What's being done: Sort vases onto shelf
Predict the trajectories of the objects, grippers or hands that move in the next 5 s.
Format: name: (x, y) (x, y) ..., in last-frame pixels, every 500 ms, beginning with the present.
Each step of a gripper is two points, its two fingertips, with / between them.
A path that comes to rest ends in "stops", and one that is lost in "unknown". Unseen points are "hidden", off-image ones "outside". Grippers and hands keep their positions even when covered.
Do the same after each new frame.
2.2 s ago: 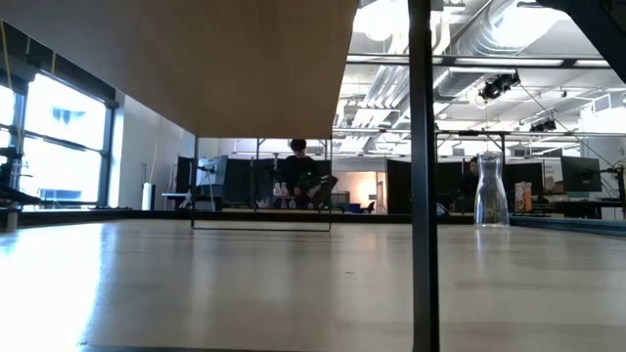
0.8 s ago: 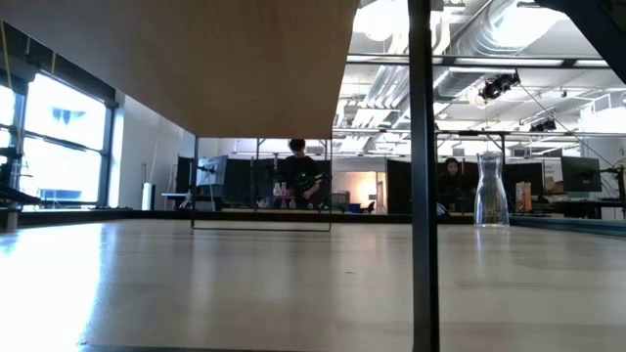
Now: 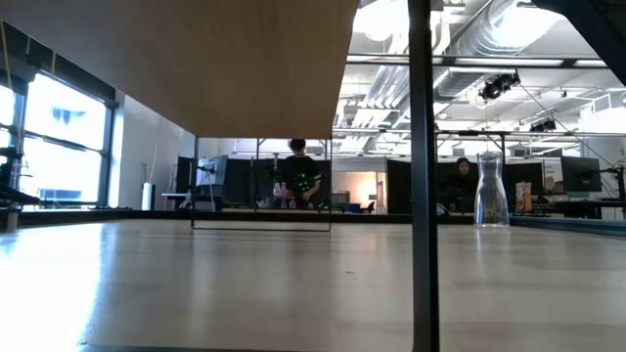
robot's left gripper: (176, 14)/(176, 14) (175, 13)/(175, 13) (174, 13)/(174, 13) (164, 19)/(164, 19) (165, 20)/(165, 20) (175, 17)/(175, 17) (171, 15)/(171, 15) outside outside (164, 17)/(139, 11) (184, 28)/(167, 25)

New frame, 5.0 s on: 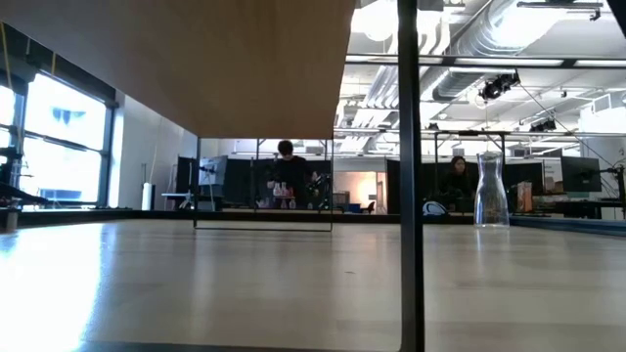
robot's left gripper: (184, 28)/(167, 25) (193, 24)/(180, 23) (189, 6)/(176, 4) outside (146, 13)/(129, 19) (154, 26)/(142, 34) (158, 35)/(148, 46) (173, 37)/(166, 48) (170, 43)/(168, 46) (164, 41)/(163, 43) (152, 6)/(150, 6)

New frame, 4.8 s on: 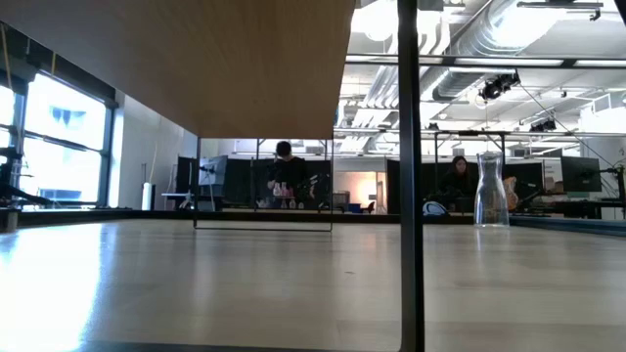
robot's left gripper: (154, 31)/(152, 32) outside outside outside (186, 9)/(186, 7) (192, 22)/(192, 20) (195, 23)/(196, 20) (201, 14)/(203, 9) (203, 17)/(205, 12) (202, 19)/(206, 8) (206, 23)/(210, 11)

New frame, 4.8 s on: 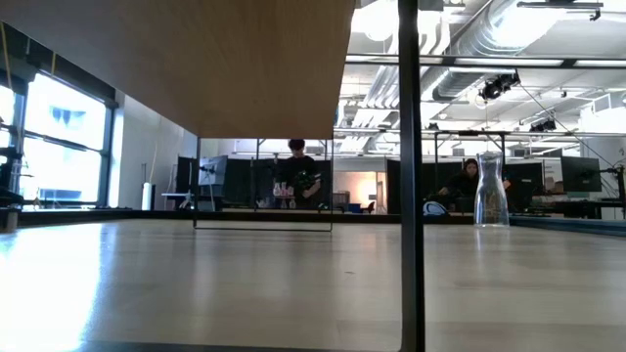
robot's left gripper: (204, 21)/(208, 9) (214, 23)/(218, 11) outside outside outside outside outside outside outside outside outside
robot's right gripper: outside outside outside (367, 12)/(367, 12) (411, 49)/(411, 49) (427, 77)/(427, 77) (430, 113)/(430, 113) (433, 91)/(433, 91) (434, 78)/(434, 78) (471, 115)/(471, 115) (451, 99)/(451, 99)

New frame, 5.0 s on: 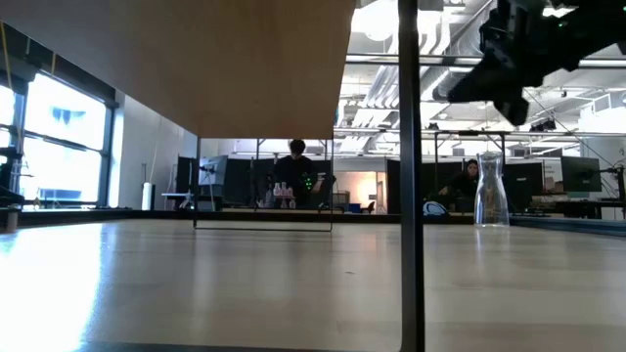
robot's left gripper: outside outside outside outside outside outside outside (123, 25)/(123, 25) (151, 64)/(151, 64) (171, 59)/(171, 59) (183, 59)/(183, 59)
robot's right gripper: (451, 99)/(451, 99) (408, 90)/(408, 90) (373, 82)/(373, 82) (346, 97)/(346, 97) (343, 87)/(343, 87) (341, 84)/(341, 84) (343, 98)/(343, 98) (371, 110)/(371, 110) (379, 98)/(379, 98) stops

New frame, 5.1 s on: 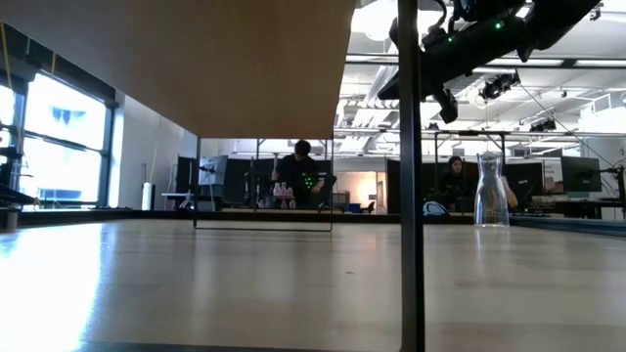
robot's left gripper: (184, 60)/(184, 60) (190, 59)/(190, 59) (153, 19)/(153, 19) (161, 5)/(161, 5) (192, 37)/(192, 37) (198, 39)/(198, 39) (184, 15)/(184, 15) outside outside outside outside
robot's right gripper: (379, 95)/(379, 95) (376, 92)/(376, 92) (371, 89)/(371, 89) (370, 89)/(370, 89) (370, 89)/(370, 89) (367, 82)/(367, 82) (367, 79)/(367, 79) outside (449, 61)/(449, 61) (452, 126)/(460, 128) (459, 132)/(475, 135)

